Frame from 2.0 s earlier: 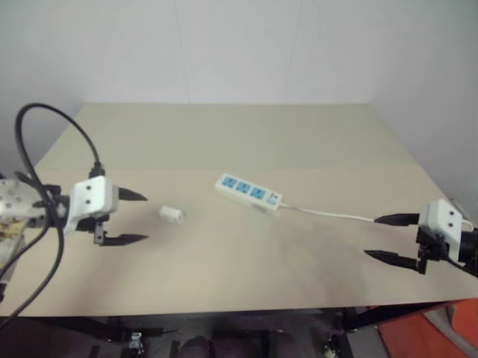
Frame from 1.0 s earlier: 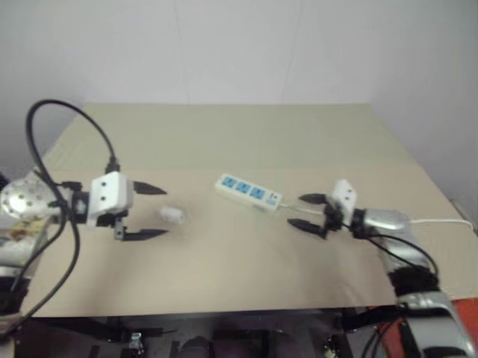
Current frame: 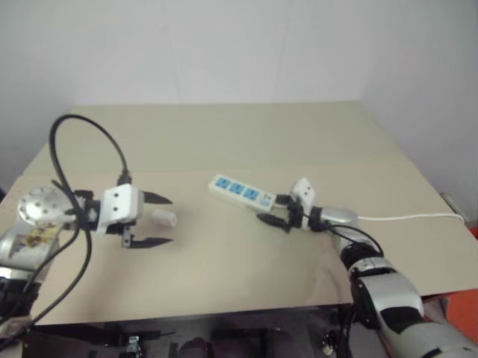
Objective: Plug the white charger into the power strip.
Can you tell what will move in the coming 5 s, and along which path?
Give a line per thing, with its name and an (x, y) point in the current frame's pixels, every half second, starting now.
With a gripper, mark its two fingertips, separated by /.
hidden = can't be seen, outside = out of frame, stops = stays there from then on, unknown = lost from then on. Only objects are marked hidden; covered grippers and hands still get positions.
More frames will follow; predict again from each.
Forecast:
white charger: (164, 218) (164, 218) (164, 218) (164, 218) (164, 218) (165, 218) (166, 217) hidden (217, 164) (232, 192) (231, 208)
white power strip with blue sockets: (242, 194) (240, 195) (240, 196) (240, 196) (240, 196) (242, 197) (242, 197) (243, 197) (240, 213) (222, 240) (221, 239)
left gripper: (173, 203)/(173, 240) (176, 206)/(176, 242) (196, 194)/(183, 225) (183, 202)/(178, 227) (172, 205)/(168, 229) (169, 208)/(164, 232) (170, 209)/(166, 228) (172, 210)/(169, 223) (225, 157)/(228, 172) (239, 179)/(242, 189) (239, 196)/(240, 206)
right gripper: (269, 198)/(256, 215) (267, 199)/(254, 213) (267, 200)/(254, 216) (267, 200)/(254, 216) (268, 200)/(255, 216) (268, 200)/(256, 216) (269, 200)/(256, 216) (270, 200)/(257, 216) (270, 207)/(260, 230) (252, 227)/(248, 256) (251, 226)/(247, 254)

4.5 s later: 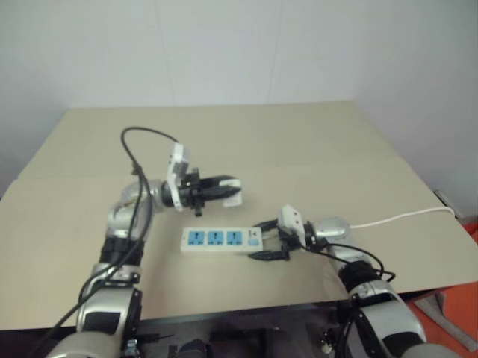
white charger: (232, 192) (231, 208) (230, 223) (230, 226) (233, 224) (235, 227) (233, 229) (232, 232) (232, 233) (233, 233) (239, 232)
left gripper: (239, 179)/(242, 189) (239, 196)/(240, 206) (238, 212)/(239, 223) (239, 216)/(239, 225) (242, 214)/(243, 224) (245, 217)/(245, 227) (242, 219)/(243, 230) (240, 222)/(241, 234) (239, 224)/(241, 237) (228, 221)/(230, 241) (192, 208)/(196, 236)
right gripper: (252, 227)/(248, 256) (251, 226)/(247, 254) (251, 225)/(245, 253) (252, 225)/(246, 253) (251, 225)/(245, 253) (251, 225)/(245, 253) (251, 225)/(244, 253) (250, 226)/(244, 254) (251, 228)/(244, 255) (256, 228)/(250, 255) (281, 225)/(277, 254)

